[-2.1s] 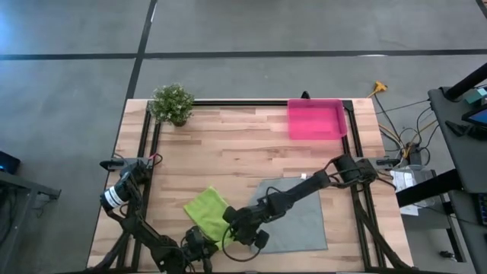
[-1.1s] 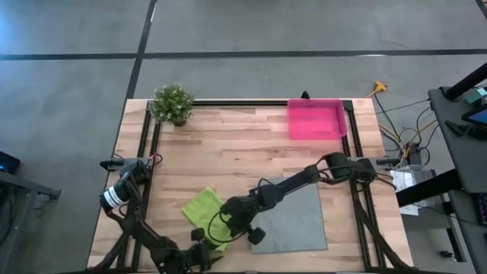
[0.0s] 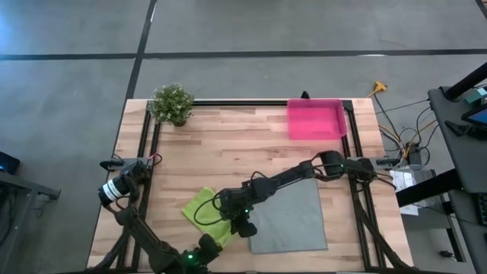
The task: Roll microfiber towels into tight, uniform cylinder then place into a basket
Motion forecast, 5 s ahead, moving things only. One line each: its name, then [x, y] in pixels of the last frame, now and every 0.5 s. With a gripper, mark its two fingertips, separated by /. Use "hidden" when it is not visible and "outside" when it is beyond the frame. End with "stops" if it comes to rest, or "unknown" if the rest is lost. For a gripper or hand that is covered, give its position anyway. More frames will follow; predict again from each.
robot's left gripper: [222, 250]/[219, 254] [226, 245]/[221, 247] [234, 245]/[230, 246] [228, 233]/[226, 238] [224, 237]/[223, 244] [215, 239]/[210, 242] [217, 231]/[211, 229] [219, 240]/[213, 237] [221, 239]/[216, 237] [221, 241]/[215, 237] [215, 239]/[210, 235]

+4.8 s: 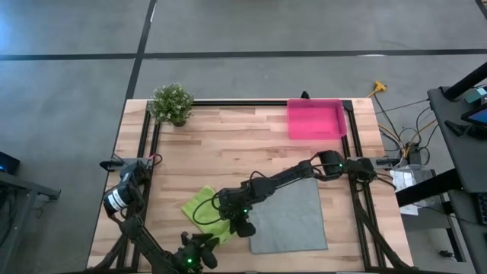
robot's left gripper: [218, 238]/[213, 235] [207, 244]/[202, 240] [204, 232]/[199, 227] [206, 236]/[201, 230] [205, 237]/[200, 232] [208, 242]/[204, 236] [210, 237]/[206, 231] [212, 230]/[209, 226] [212, 240]/[211, 240] [208, 248]/[208, 248] [213, 258]/[213, 258]
robot's right gripper: [232, 231]/[232, 231] [226, 232]/[226, 232] [223, 234]/[223, 234] [223, 235]/[223, 235] [224, 235]/[224, 235] [223, 235]/[223, 235] [223, 236]/[223, 236] [223, 236]/[223, 236] [223, 236]/[223, 236] [219, 229]/[219, 229] [218, 229]/[218, 229]

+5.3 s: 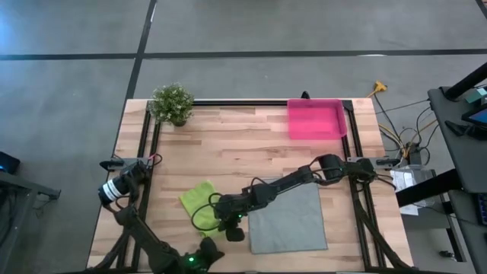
green microfiber towel: [205, 210] [205, 210] [206, 213] [206, 220] [206, 227] [205, 230] stops
robot's left gripper: [223, 255]/[223, 255] [215, 230]/[214, 232] [210, 227]/[211, 230] [216, 237]/[216, 240] [215, 242]/[215, 246] [211, 246]/[210, 250] stops
robot's right gripper: [219, 229]/[219, 229] [220, 232]/[220, 232] [222, 233]/[222, 233] [221, 231]/[221, 231] [225, 226]/[225, 226] [240, 238]/[240, 238] [238, 237]/[236, 236] [239, 239]/[234, 236] [236, 243]/[230, 240] [234, 243]/[228, 240] [229, 241]/[228, 240]

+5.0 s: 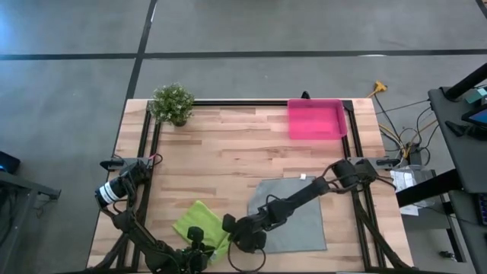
robot's left gripper: [211, 247]/[211, 250] [211, 247]/[211, 251] [212, 253]/[211, 256] [206, 252]/[205, 255] [204, 252]/[203, 254] [203, 245]/[199, 253] [216, 257]/[211, 268] [216, 250]/[215, 260] [214, 252]/[214, 259] [210, 252]/[211, 259] [209, 255]/[210, 262]
robot's right gripper: [229, 241]/[228, 240] [230, 240]/[230, 240] [231, 250]/[231, 250] [231, 248]/[231, 248] [226, 247]/[226, 247] [225, 247]/[225, 247] [225, 247]/[225, 247] [225, 247]/[225, 247] [224, 247]/[224, 247] [222, 243]/[220, 240] [228, 243]/[222, 239]

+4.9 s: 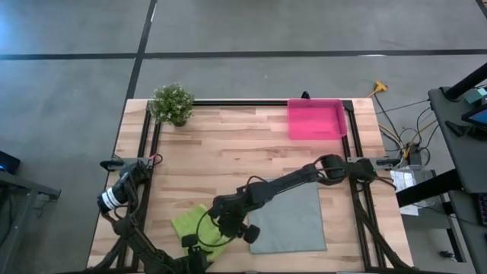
robot's left gripper: [209, 255]/[211, 263] [207, 251]/[210, 258] [207, 251]/[209, 255] [207, 254]/[208, 254] [210, 252]/[210, 252] [210, 251]/[210, 251] [211, 250]/[211, 250] [211, 251]/[211, 251] [212, 251]/[212, 251] [212, 255]/[212, 256] [213, 258]/[213, 260]
robot's right gripper: [229, 242]/[222, 238] [224, 240]/[220, 238] [227, 248]/[223, 246] [232, 250]/[226, 248] [226, 250]/[222, 249] [220, 250]/[216, 248] [220, 256]/[216, 254] [223, 255]/[217, 252] [216, 251]/[212, 248] [220, 250]/[220, 250] [219, 247]/[219, 247]

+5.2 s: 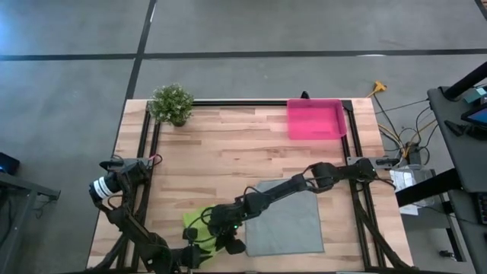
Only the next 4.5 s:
robot's left gripper: [210, 257]/[210, 259] [211, 252]/[210, 267] [216, 258]/[213, 268] [207, 253]/[206, 259] [204, 246]/[204, 253] [204, 251]/[205, 252] [205, 255]/[205, 255] [210, 255]/[210, 255] stops
robot's right gripper: [220, 247]/[219, 247] [218, 247]/[218, 247] [216, 245]/[216, 245] [216, 244]/[216, 244] [216, 244]/[216, 244] [216, 244]/[216, 244] [212, 239]/[209, 236] [228, 252]/[222, 249] [220, 247]/[214, 243] [223, 249]/[218, 246]

